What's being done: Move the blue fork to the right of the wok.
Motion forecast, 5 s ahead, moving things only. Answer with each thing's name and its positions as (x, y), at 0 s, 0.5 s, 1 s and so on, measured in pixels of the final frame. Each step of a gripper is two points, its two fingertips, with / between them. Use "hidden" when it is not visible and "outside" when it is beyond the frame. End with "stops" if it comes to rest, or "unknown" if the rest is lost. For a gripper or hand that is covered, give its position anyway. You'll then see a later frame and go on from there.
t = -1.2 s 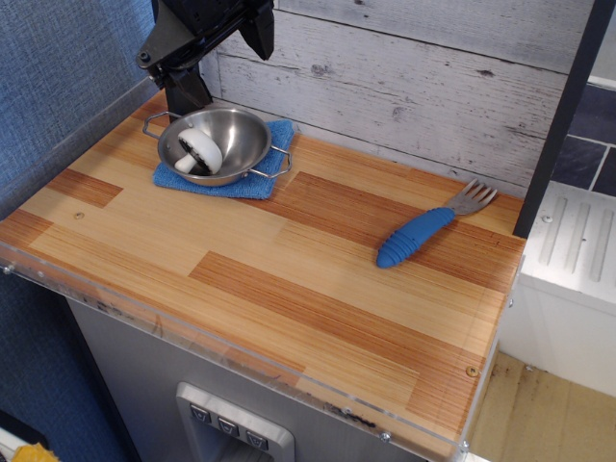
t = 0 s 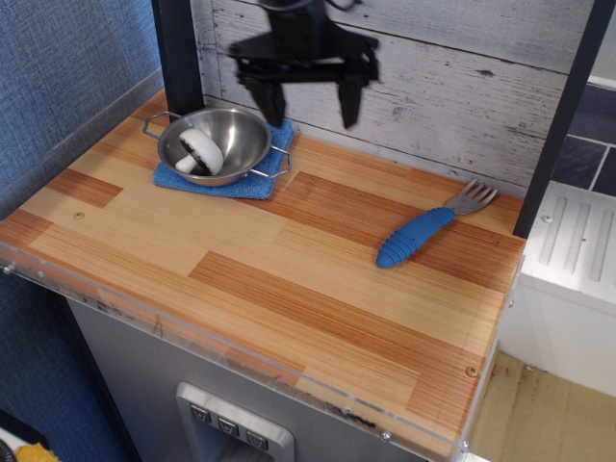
blue-handled fork: (434, 223) (434, 223) (434, 223) (434, 223) (435, 224) (433, 221) (424, 206) (417, 167) (379, 152) (295, 229) (230, 274)
black robot gripper: (276, 126)/(349, 128) (322, 164)/(387, 179) (369, 202)/(424, 230) (390, 216)/(438, 248) (413, 226)/(439, 247) (411, 225)/(436, 244) (399, 217)/(429, 233) (397, 186)/(434, 190) (361, 173)/(398, 164) (290, 254)/(325, 236) (236, 309)/(267, 283)

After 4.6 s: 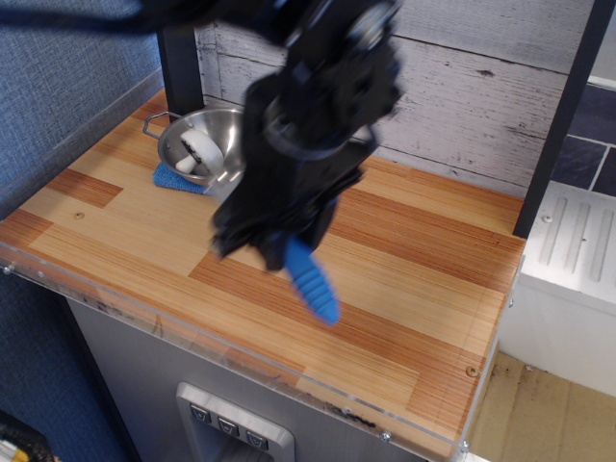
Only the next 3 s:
blue-handled fork: (278, 244) (229, 275) (225, 276) (240, 288) (255, 284) stops
black robot gripper: (275, 270)/(310, 250) (236, 309)/(266, 282) (237, 307)/(263, 278) (247, 313)/(271, 285) (267, 321)/(300, 269) (270, 294)/(309, 241) (274, 266)/(318, 212)

